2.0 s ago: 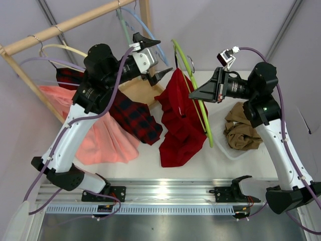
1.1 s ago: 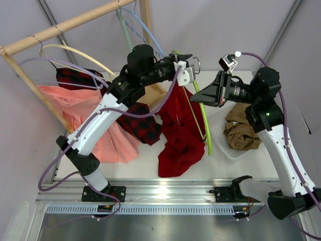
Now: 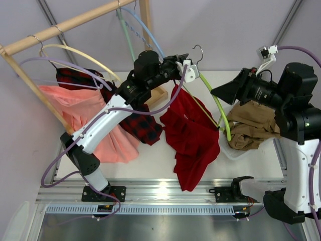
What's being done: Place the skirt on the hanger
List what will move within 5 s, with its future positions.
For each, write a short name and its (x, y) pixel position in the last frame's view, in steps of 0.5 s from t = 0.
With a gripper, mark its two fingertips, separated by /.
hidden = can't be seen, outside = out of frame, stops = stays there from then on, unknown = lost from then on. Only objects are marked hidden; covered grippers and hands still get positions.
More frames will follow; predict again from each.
lime green hanger: (205, 91) (206, 87) (208, 85) (210, 85) (214, 86) (215, 87) (212, 88) (208, 89) (207, 86) (200, 96) (187, 85)
red skirt: (192, 135) (193, 135) (194, 134) (195, 134) (197, 132) (197, 132) (196, 134) (195, 134) (193, 133) (195, 142) (187, 137)
robot's left gripper: (189, 56)/(190, 59) (186, 52)/(187, 55) (187, 53)/(188, 55) (187, 54)/(188, 56) (191, 52)/(191, 54) (190, 52)/(191, 53) (191, 53)/(191, 55) (182, 41)/(192, 60) (154, 32)/(176, 51) (110, 33)/(136, 36) (98, 56)/(123, 56)
robot's right gripper: (212, 91)/(219, 89) (209, 93)/(220, 88) (208, 94)/(217, 89) (212, 92)/(223, 87) (213, 88)/(228, 83) (214, 95)/(226, 91) (222, 96)/(224, 95) (220, 98)/(222, 97) (229, 105)/(231, 103) (223, 117)/(225, 116) (207, 102)/(209, 100)

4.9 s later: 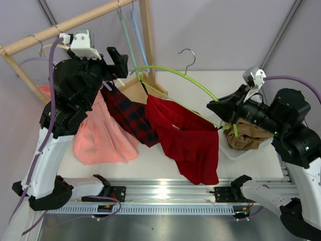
lime green hanger: (187, 87) (188, 75) (179, 68) (163, 56) (148, 38) (133, 32) (115, 37) (103, 38) (95, 39) (95, 38) (100, 42)
red skirt: (187, 139) (185, 130) (180, 124) (170, 113) (159, 96) (147, 87) (138, 87) (130, 84) (122, 82) (122, 82) (124, 84)
light blue hanger: (139, 36) (144, 35) (144, 31) (142, 28) (141, 26) (140, 25) (139, 25) (139, 25) (141, 28) stops
mint green hanger: (128, 38) (132, 35) (131, 33) (129, 32) (129, 31) (128, 30) (128, 29) (128, 30) (129, 31) (130, 33) (130, 34)
robot's left gripper: (101, 55)/(126, 55) (84, 65)/(108, 63) (88, 69)/(111, 68) (80, 78)/(103, 77) (79, 87)/(102, 87) (78, 89)/(101, 89) (73, 97)/(96, 96) (74, 113)/(96, 113) (83, 119)/(105, 121) (76, 128)/(97, 128) (75, 129)/(96, 129)
robot's right gripper: (208, 104)/(210, 102) (206, 89)/(208, 88) (199, 86)/(201, 84) (177, 75)/(179, 73) (159, 54)/(160, 52) (163, 41)/(164, 39) (135, 53)/(136, 51) (126, 50)/(127, 48) (114, 54)/(116, 52) (115, 53)/(116, 51) (109, 62)/(124, 44)

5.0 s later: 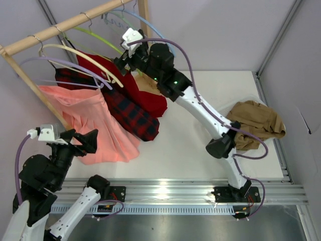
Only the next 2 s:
robot's left gripper: (75, 129)/(96, 129) (73, 103)/(95, 104) (95, 86)/(117, 89) (98, 116)/(117, 119) (99, 129)/(116, 128)
robot's right gripper: (111, 60)/(126, 42) (170, 30)/(195, 15) (213, 83)/(233, 82) (219, 121)/(234, 125) (220, 125)/(234, 130)

